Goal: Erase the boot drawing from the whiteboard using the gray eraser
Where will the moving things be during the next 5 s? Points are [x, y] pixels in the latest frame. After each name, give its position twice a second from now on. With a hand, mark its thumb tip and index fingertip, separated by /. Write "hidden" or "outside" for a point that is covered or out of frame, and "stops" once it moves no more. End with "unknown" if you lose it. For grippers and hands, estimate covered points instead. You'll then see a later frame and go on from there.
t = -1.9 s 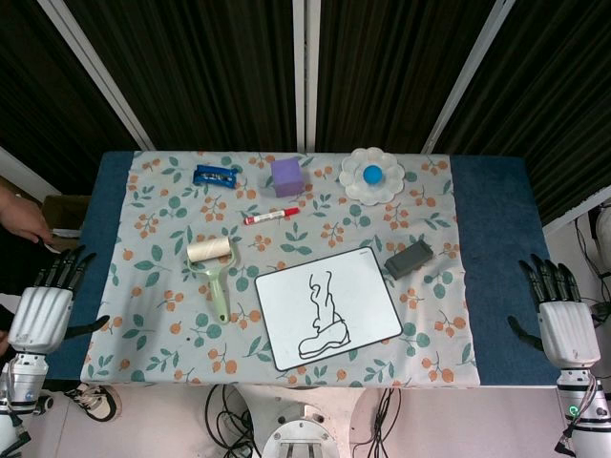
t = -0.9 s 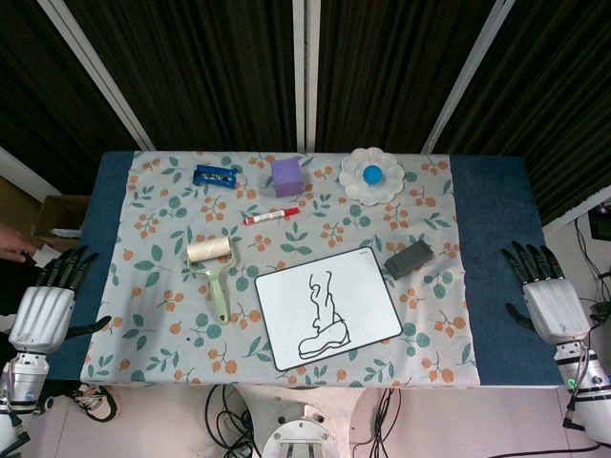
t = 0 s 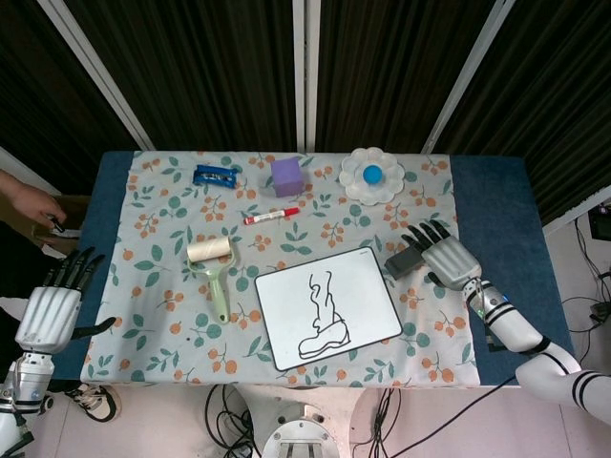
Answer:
gray eraser: [409, 260] [409, 260] [409, 260] [409, 260] [409, 262] [409, 262] [407, 260] [392, 269] [368, 320] [354, 335] [342, 336]
left robot hand: [115, 320]/[103, 256] [112, 320]/[101, 256] [110, 320]/[100, 256] [111, 320]/[101, 256] [111, 320]/[101, 256] [111, 320]/[101, 256] [110, 320]/[101, 257] [108, 320]/[98, 256] [105, 320]/[93, 257] [100, 320]/[89, 257] [98, 318]/[86, 255]
right robot hand: [429, 275]/[402, 236] [420, 273]/[395, 237] [414, 273]/[390, 240] [412, 273]/[391, 246] [411, 273]/[394, 251] [410, 273]/[395, 253] [408, 271]/[393, 251] [395, 281]/[378, 260] [373, 331]/[352, 312] [359, 345]/[337, 329] [348, 347]/[325, 330]
human hand: [52, 226]/[64, 220] [30, 264]/[41, 258] [23, 262]/[33, 256] [32, 227]/[41, 222] [27, 263]/[41, 256] [19, 279]/[34, 274] [22, 236]/[34, 234] [28, 228]/[38, 222] [17, 283]/[29, 277] [18, 263]/[32, 258] [24, 229]/[38, 224]

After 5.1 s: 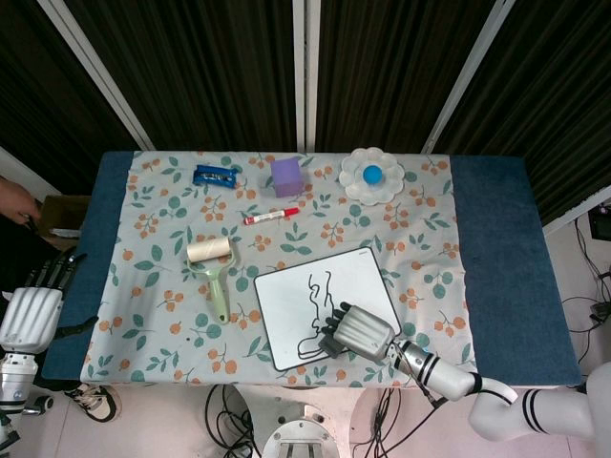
gray eraser: [340, 336] [316, 346] [293, 349] [290, 343] [310, 328] [344, 308] [341, 323] [332, 341] [350, 339] [332, 343] [295, 345]
left robot hand: [97, 318]/[86, 255] [89, 318]/[76, 254] [85, 318]/[72, 254] [83, 318]/[70, 254] [86, 319]/[74, 255] [90, 320]/[79, 256] [89, 319]/[78, 255] [86, 319]/[74, 255] [89, 320]/[77, 256] [86, 320]/[73, 256] [79, 320]/[65, 258]
right robot hand: [346, 347]/[323, 330] [322, 357]/[297, 342] [299, 360]/[274, 345] [296, 354]/[270, 338] [316, 339]/[291, 323] [350, 320]/[329, 301] [346, 335]/[323, 317] [338, 353]/[314, 335] [356, 349]/[332, 331] [338, 355]/[314, 337] [302, 357]/[277, 340]
human hand: [26, 222]/[39, 218] [20, 268]/[34, 260] [15, 276]/[30, 266] [26, 254]/[40, 246] [29, 253]/[43, 245] [19, 277]/[35, 267] [28, 261]/[44, 255] [28, 262]/[45, 255] [23, 271]/[39, 261] [29, 247]/[43, 243] [25, 247]/[41, 245]

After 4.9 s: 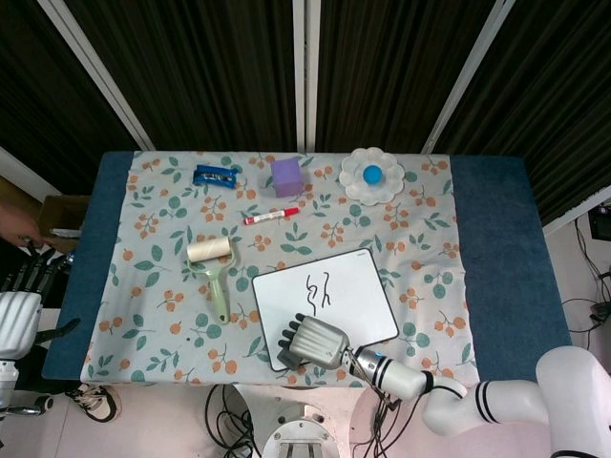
gray eraser: [298, 348] [286, 333] [289, 332] [314, 339] [312, 301] [309, 272] [315, 288] [337, 314] [351, 322] [323, 307] [323, 275]
right robot hand: [305, 361]/[280, 343] [292, 345]/[268, 328] [295, 344]/[271, 328] [319, 353]/[295, 333] [317, 313]/[296, 293] [315, 283]/[295, 262] [321, 300]/[301, 279] [344, 325]/[322, 304] [358, 333]/[336, 313] [329, 319]/[307, 298] [328, 287]/[309, 265]
human hand: [25, 245]/[41, 244] [24, 254]/[40, 250] [25, 252]/[41, 247] [28, 254]/[44, 249] [19, 268]/[36, 260] [30, 242]/[44, 239] [30, 255]/[45, 250] outside [23, 269]/[36, 262] [23, 235]/[34, 231] [18, 262]/[32, 254]

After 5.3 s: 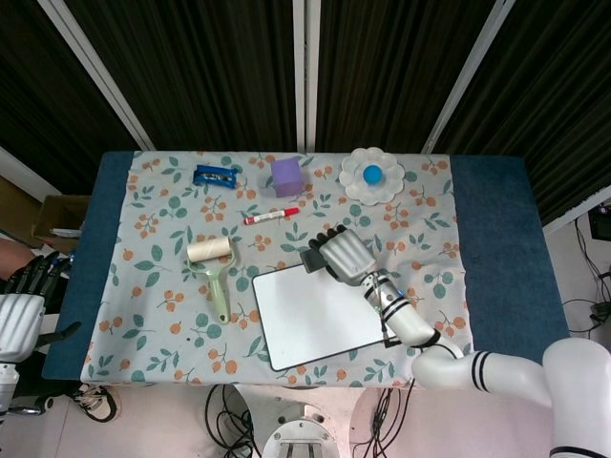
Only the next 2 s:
gray eraser: [324, 256] [395, 253] [422, 260] [425, 266] [425, 266]
left robot hand: [79, 323]/[69, 259] [91, 324]/[83, 260] stops
right robot hand: [327, 268]/[310, 245] [395, 266]/[382, 242] [422, 273]/[407, 243] [439, 281]/[423, 236] [459, 283]/[447, 232]
human hand: [14, 279]/[31, 268] [23, 270]/[39, 265] [23, 260]/[36, 260] outside outside

